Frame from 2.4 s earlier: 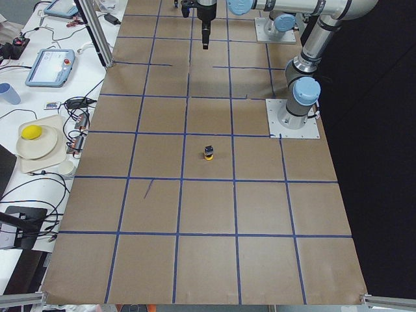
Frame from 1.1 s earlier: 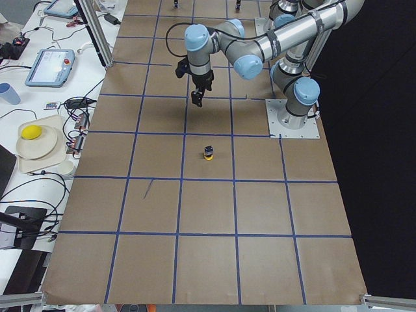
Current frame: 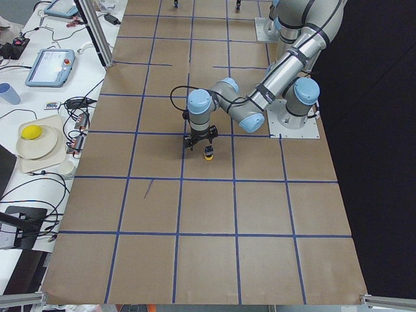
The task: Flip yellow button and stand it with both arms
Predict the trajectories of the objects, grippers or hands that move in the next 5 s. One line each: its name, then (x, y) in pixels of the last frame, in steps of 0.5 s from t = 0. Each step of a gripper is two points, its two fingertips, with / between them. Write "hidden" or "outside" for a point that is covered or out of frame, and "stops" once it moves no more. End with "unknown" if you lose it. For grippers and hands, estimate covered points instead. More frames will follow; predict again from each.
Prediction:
yellow push button with black body: (209, 153) (209, 153) (209, 153) (209, 153) (209, 149) (209, 144) (209, 141) hidden hidden hidden hidden
robot's left gripper: (193, 150)/(211, 143) (199, 155)/(217, 149) (200, 155)/(217, 149) (200, 154)/(217, 149) (202, 154)/(215, 150) (205, 152)/(213, 149) (204, 130)/(211, 126) (202, 85)/(207, 78) (204, 39)/(208, 31) (204, 11)/(206, 2) (203, 5)/outside

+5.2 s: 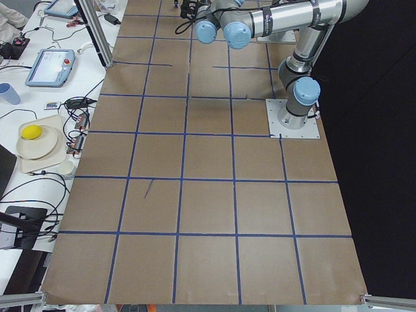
robot's left gripper: (202, 3)/outside (203, 2)/outside (203, 2)/outside (203, 2)/outside (203, 2)/outside (203, 2)/outside (202, 8)/outside (209, 23)/(213, 1) (208, 47)/(211, 27) (202, 58)/(203, 41) (199, 55)/(201, 43)
robot's right gripper: outside outside outside outside outside outside outside (194, 0)/(200, 1) outside outside outside

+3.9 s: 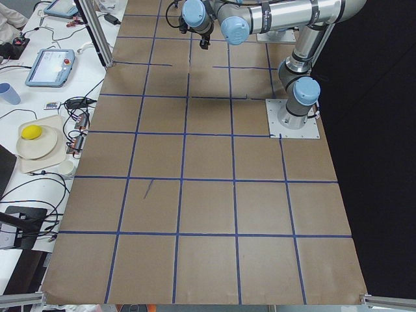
robot's left gripper: (208, 44)/(212, 24) (202, 57)/(204, 40) (199, 55)/(201, 44) (197, 56)/(199, 43) stops
robot's right gripper: outside outside outside outside outside outside (206, 2)/outside (207, 4)/(203, 2) (207, 6)/(203, 3) (209, 5)/(201, 1) outside

